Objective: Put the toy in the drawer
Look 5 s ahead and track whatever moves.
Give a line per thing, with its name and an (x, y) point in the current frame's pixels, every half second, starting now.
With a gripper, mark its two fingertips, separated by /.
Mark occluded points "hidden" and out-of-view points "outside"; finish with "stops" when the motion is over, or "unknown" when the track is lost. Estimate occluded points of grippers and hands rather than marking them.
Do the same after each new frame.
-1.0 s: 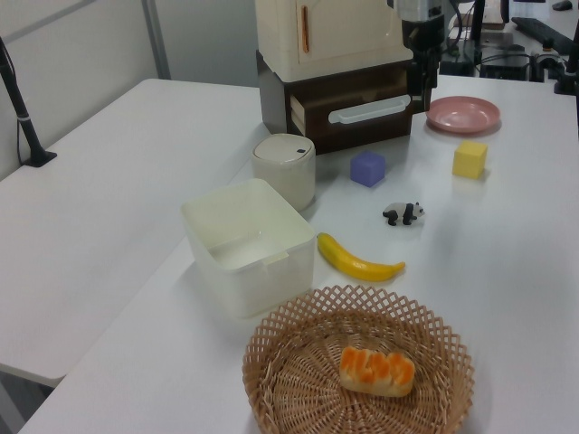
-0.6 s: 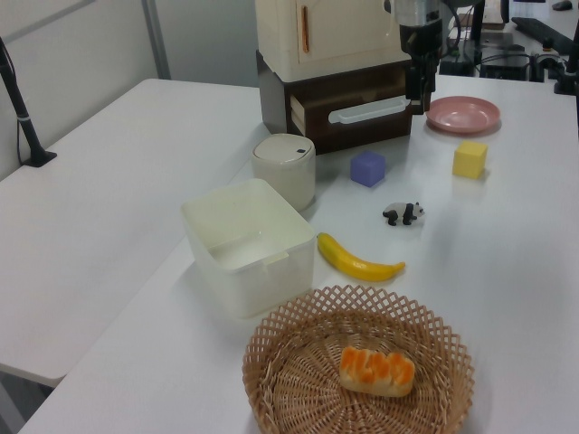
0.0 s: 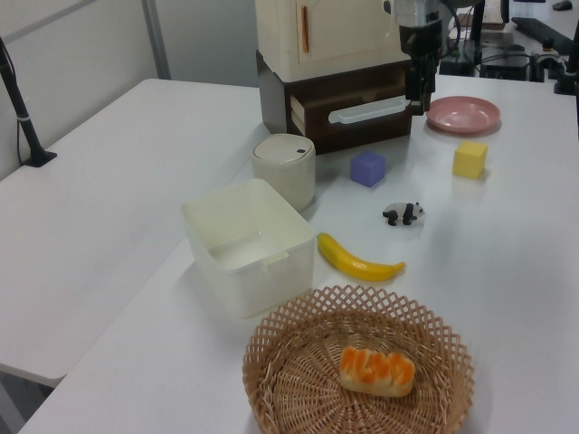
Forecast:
black and white panda toy: (404, 213) (404, 213) (404, 213) (404, 213) (404, 213) (404, 213) (404, 213) (394, 195) (385, 114) (374, 78) (365, 74)
gripper: (429, 92)/(419, 114) (429, 92)/(419, 114) (426, 101)/(421, 123) (433, 125)/(435, 147) (430, 159)/(433, 182) (421, 189)/(425, 212) (409, 205)/(412, 223) (402, 198)/(403, 209) (391, 110)/(391, 120) (379, 72)/(378, 82) (371, 69)/(368, 78)

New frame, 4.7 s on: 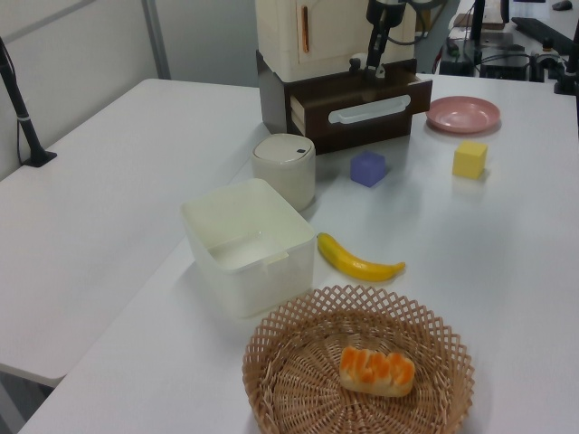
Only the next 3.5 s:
black and white panda toy: (366, 67) (365, 81) (363, 95) (361, 99) stops
gripper: (373, 66)/(370, 75) (370, 79)/(367, 88) (370, 95)/(367, 105) (372, 84)/(364, 102) (364, 60)/(354, 77) (389, 48)/(375, 66) (421, 75)/(412, 92) (429, 74)/(418, 89)

